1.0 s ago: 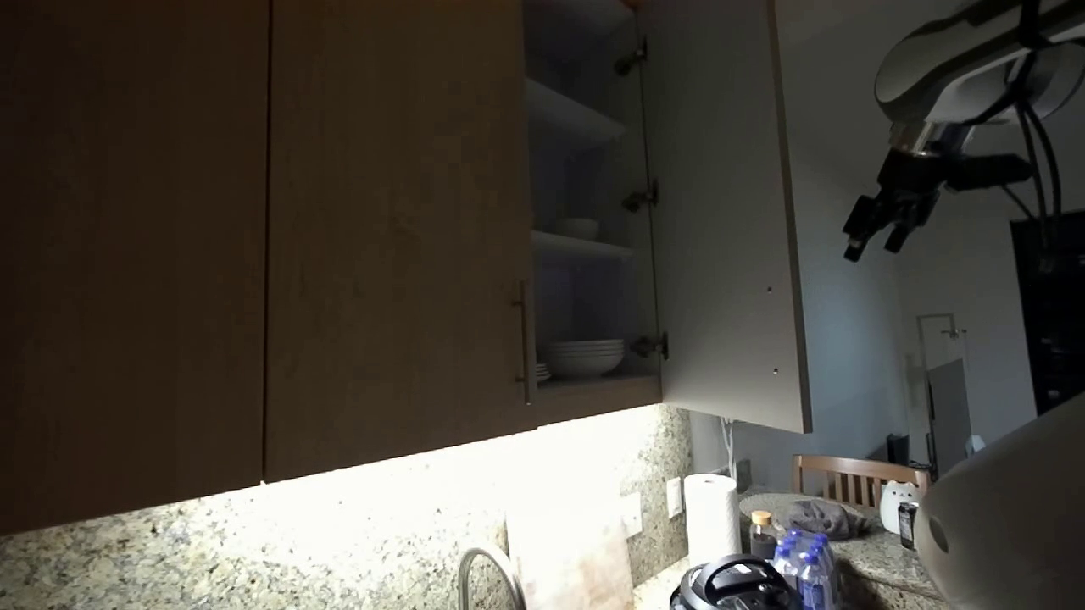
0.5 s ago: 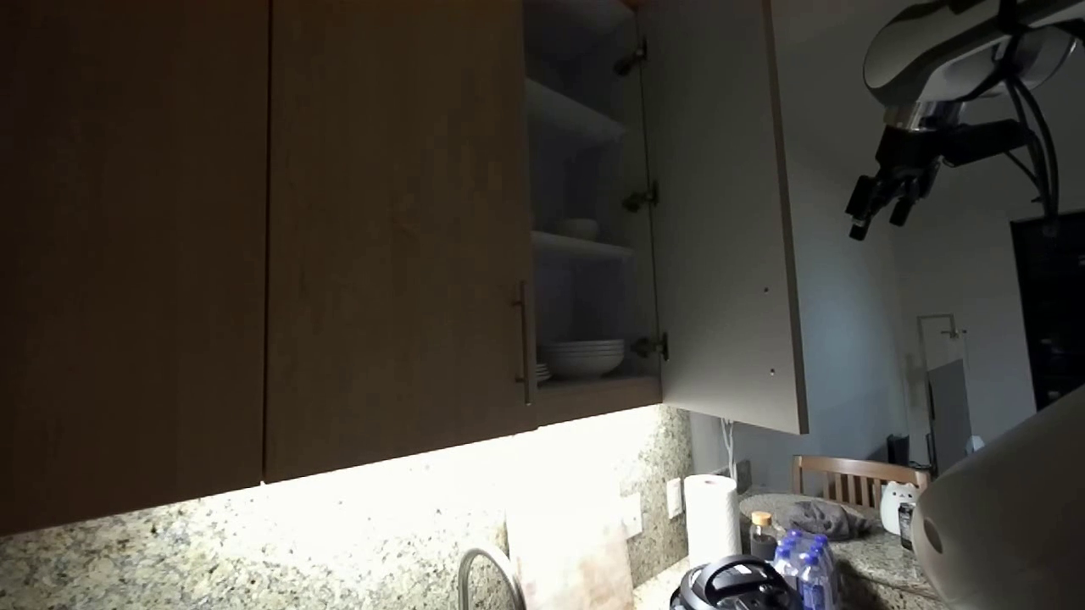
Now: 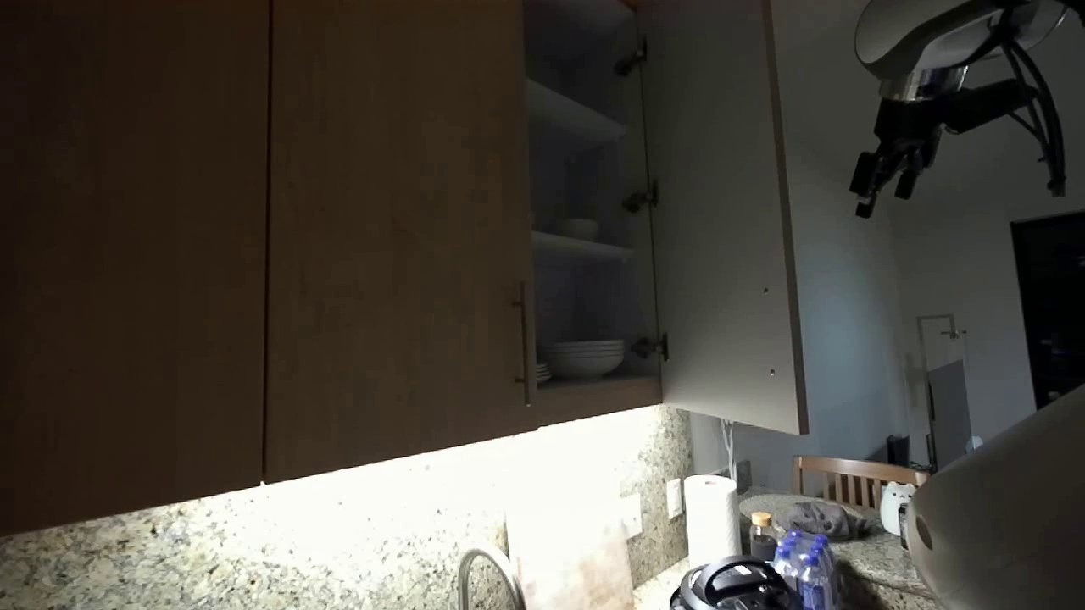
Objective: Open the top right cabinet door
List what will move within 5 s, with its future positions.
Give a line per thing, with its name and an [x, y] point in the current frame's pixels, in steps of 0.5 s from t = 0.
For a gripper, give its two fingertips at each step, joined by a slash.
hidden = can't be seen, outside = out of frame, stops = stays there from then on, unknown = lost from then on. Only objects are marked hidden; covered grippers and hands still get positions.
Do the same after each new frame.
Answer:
gripper: [904, 197]/[866, 215] [904, 204]/[880, 224] [876, 240]/[864, 255] [844, 236]/[837, 251] [793, 240]/[774, 249] [742, 246]/[701, 249] [678, 254]/[624, 257] [631, 283]/[575, 287] [618, 322]/[562, 330] [624, 346]/[567, 356] [624, 358]/[567, 368]

